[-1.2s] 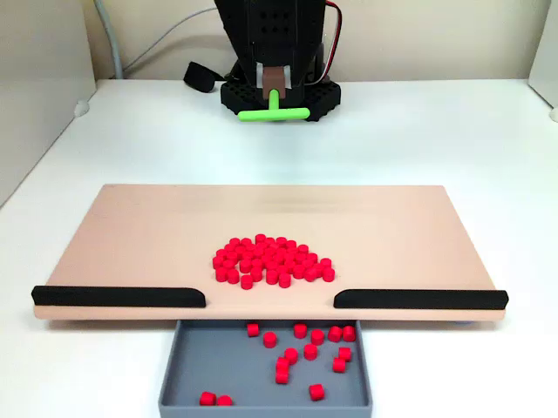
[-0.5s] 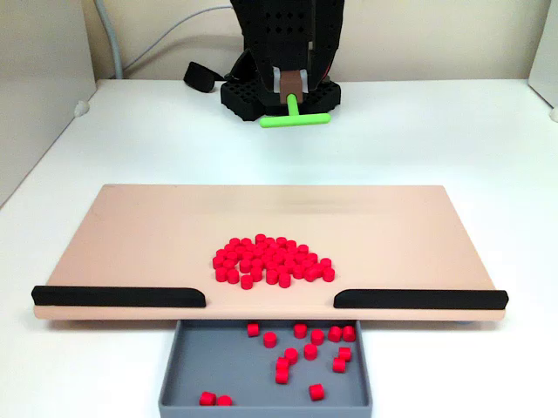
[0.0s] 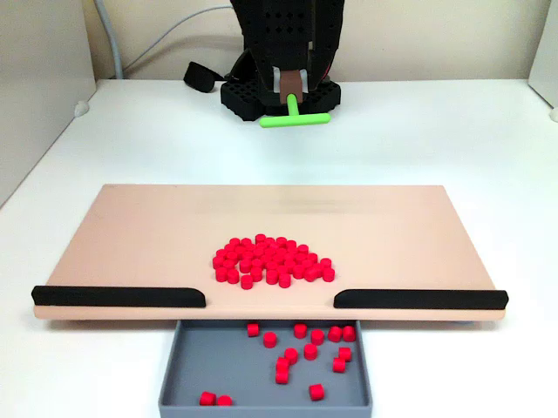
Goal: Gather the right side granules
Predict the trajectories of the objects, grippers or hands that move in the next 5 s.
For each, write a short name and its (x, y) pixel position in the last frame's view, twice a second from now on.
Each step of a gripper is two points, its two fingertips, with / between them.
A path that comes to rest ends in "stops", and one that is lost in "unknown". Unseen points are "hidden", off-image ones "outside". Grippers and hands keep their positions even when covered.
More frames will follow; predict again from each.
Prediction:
green T-shaped pusher with brown handle: (293, 103) (290, 107) (287, 112) (263, 128) (214, 150) (165, 174) (163, 199) (160, 224) (162, 240) (171, 243) (178, 248)
gripper: (276, 84)/(291, 84) (276, 84)/(291, 84) (272, 88)/(288, 87) (229, 109)/(244, 107) (177, 134)/(187, 129) (114, 171)/(122, 164) (104, 207)/(113, 199) (104, 227)/(114, 219) (115, 239)/(123, 231) (119, 242)/(128, 234) (133, 247)/(141, 238)

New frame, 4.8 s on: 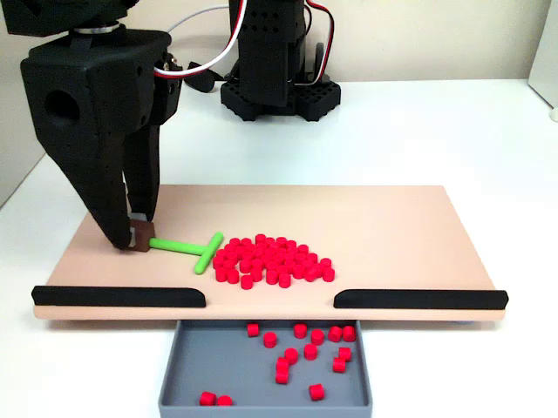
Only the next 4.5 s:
green T-shaped pusher with brown handle: (175, 246) (182, 251) (185, 253) (195, 254) (201, 255) (158, 205) (197, 162) (275, 137) (270, 125) (272, 133)
gripper: (127, 246)/(135, 237) (136, 251)/(144, 241) (136, 255)/(144, 246) (148, 258)/(155, 248) (152, 259)/(159, 249) (101, 195)/(115, 190) (189, 143)/(205, 143) (261, 114)/(278, 115) (259, 105)/(275, 105) (257, 112)/(274, 112)

